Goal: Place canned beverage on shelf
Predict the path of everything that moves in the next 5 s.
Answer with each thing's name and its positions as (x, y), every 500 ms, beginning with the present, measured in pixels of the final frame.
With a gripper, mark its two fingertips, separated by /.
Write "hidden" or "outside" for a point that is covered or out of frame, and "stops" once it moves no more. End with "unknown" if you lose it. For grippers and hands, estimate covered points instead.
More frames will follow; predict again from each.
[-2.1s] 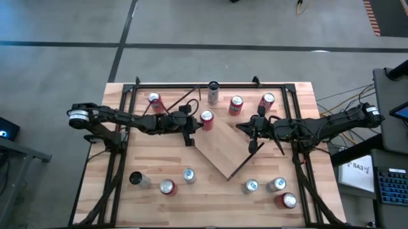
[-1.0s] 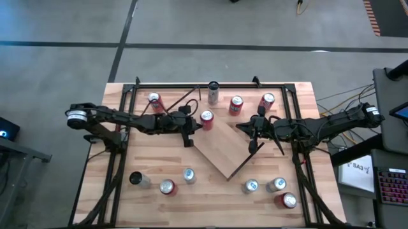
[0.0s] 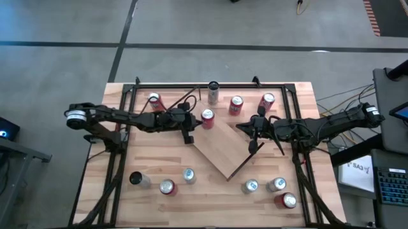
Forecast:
robot's left gripper: (202, 123)/(202, 123) (202, 125)/(202, 125) (206, 124)/(206, 124) (207, 123)/(207, 123) (207, 121)/(207, 121) (202, 127)/(202, 127) (198, 131)/(198, 131) (190, 138)/(190, 138) (187, 136)/(187, 136) (185, 146)/(185, 146) (180, 158)/(180, 158)
robot's right gripper: (235, 126)/(235, 126) (235, 126)/(235, 126) (235, 126)/(235, 126) (235, 126)/(235, 126) (235, 126)/(235, 126) (235, 125)/(235, 125) (229, 131)/(229, 131) (224, 142)/(224, 142) (226, 163)/(226, 163) (234, 189)/(234, 189) (254, 199)/(254, 199)

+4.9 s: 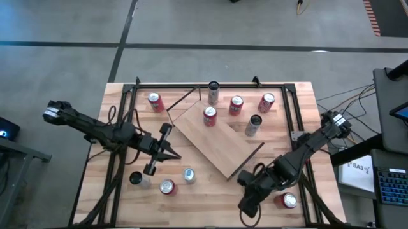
slim blue and silver can: hidden (250, 186) (250, 186) hidden hidden hidden hidden hidden (221, 187) (209, 156) (207, 144)
robot's left gripper: (181, 158)/(181, 158) (180, 158)/(180, 158) (181, 159)/(181, 159) (182, 159)/(182, 159) (182, 159)/(182, 159) (182, 159)/(182, 159) (182, 159)/(182, 159) (184, 155)/(184, 155) (186, 150)/(185, 154) (195, 141)/(194, 158) (203, 134)/(206, 148)
robot's right gripper: (247, 204)/(247, 204) (266, 186)/(266, 186) (257, 188)/(264, 183) (248, 189)/(260, 179) (245, 191)/(258, 181) (245, 191)/(257, 182) (247, 189)/(255, 184) (242, 198)/(249, 192) (225, 192)/(229, 182) (212, 154)/(218, 145) (209, 143)/(216, 135)

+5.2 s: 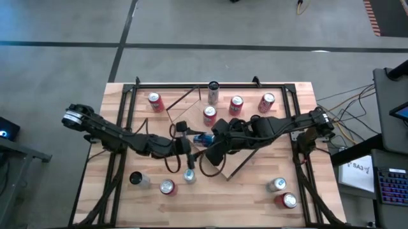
slim blue and silver can: (206, 140) (202, 140) (196, 141) (188, 128) (186, 121) (185, 116) (185, 113) (185, 111) (186, 110) (188, 109) (186, 112)
robot's left gripper: (206, 134)/(209, 148) (207, 136)/(210, 146) (197, 134)/(198, 145) (190, 120)/(190, 131) (189, 116)/(190, 127) (189, 114)/(190, 125) (187, 111)/(189, 123) (185, 109)/(188, 123) (179, 106)/(183, 122) (166, 98)/(171, 114) (164, 98)/(169, 114)
robot's right gripper: (208, 144)/(214, 136) (205, 145)/(212, 135) (199, 143)/(204, 126) (195, 130)/(196, 113) (189, 127)/(188, 110) (182, 122)/(183, 106) (183, 115)/(184, 104) (184, 112)/(185, 101) (186, 108)/(188, 97) (186, 109)/(187, 99) (182, 113)/(184, 104)

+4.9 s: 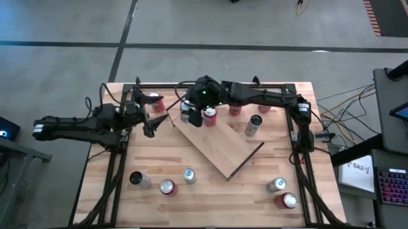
robot's left gripper: (164, 97)/(169, 114) (164, 98)/(169, 114) (165, 98)/(170, 114) (165, 99)/(170, 115) (165, 99)/(170, 115) (165, 99)/(170, 115) (165, 99)/(170, 116) (172, 104)/(176, 119) (181, 114)/(183, 122) (180, 125)/(180, 126) (182, 122)/(182, 122)
robot's right gripper: (183, 111)/(185, 102) (178, 116)/(180, 108) (178, 114)/(181, 106) (178, 115)/(181, 107) (179, 115)/(183, 107) (179, 117)/(183, 108) (178, 117)/(184, 106) (183, 111)/(188, 100) (200, 107)/(202, 102) (214, 114)/(214, 114) (216, 120)/(216, 120)

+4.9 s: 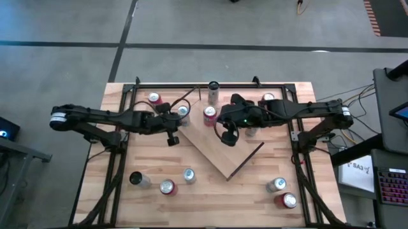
slim blue and silver can: (184, 116) (184, 116) (184, 115) (185, 114) (186, 113) (187, 113) (188, 112) stops
robot's left gripper: (181, 123)/(181, 123) (184, 119)/(184, 119) (184, 118)/(184, 118) (178, 115)/(178, 115) (182, 113)/(182, 113) (182, 115)/(182, 115) (186, 111)/(186, 111) stops

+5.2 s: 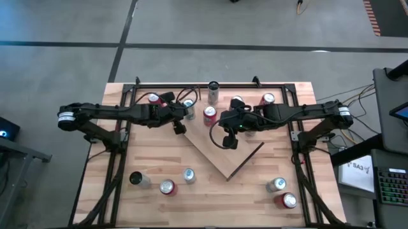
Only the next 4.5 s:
robot's right gripper: (219, 125)/(219, 124) (219, 125)/(219, 124) (219, 125)/(219, 124) (219, 125)/(219, 124) (219, 125)/(219, 124) (219, 125)/(219, 124) (211, 122)/(211, 122) (207, 103)/(207, 103) (201, 100)/(201, 100) (193, 99)/(193, 98)

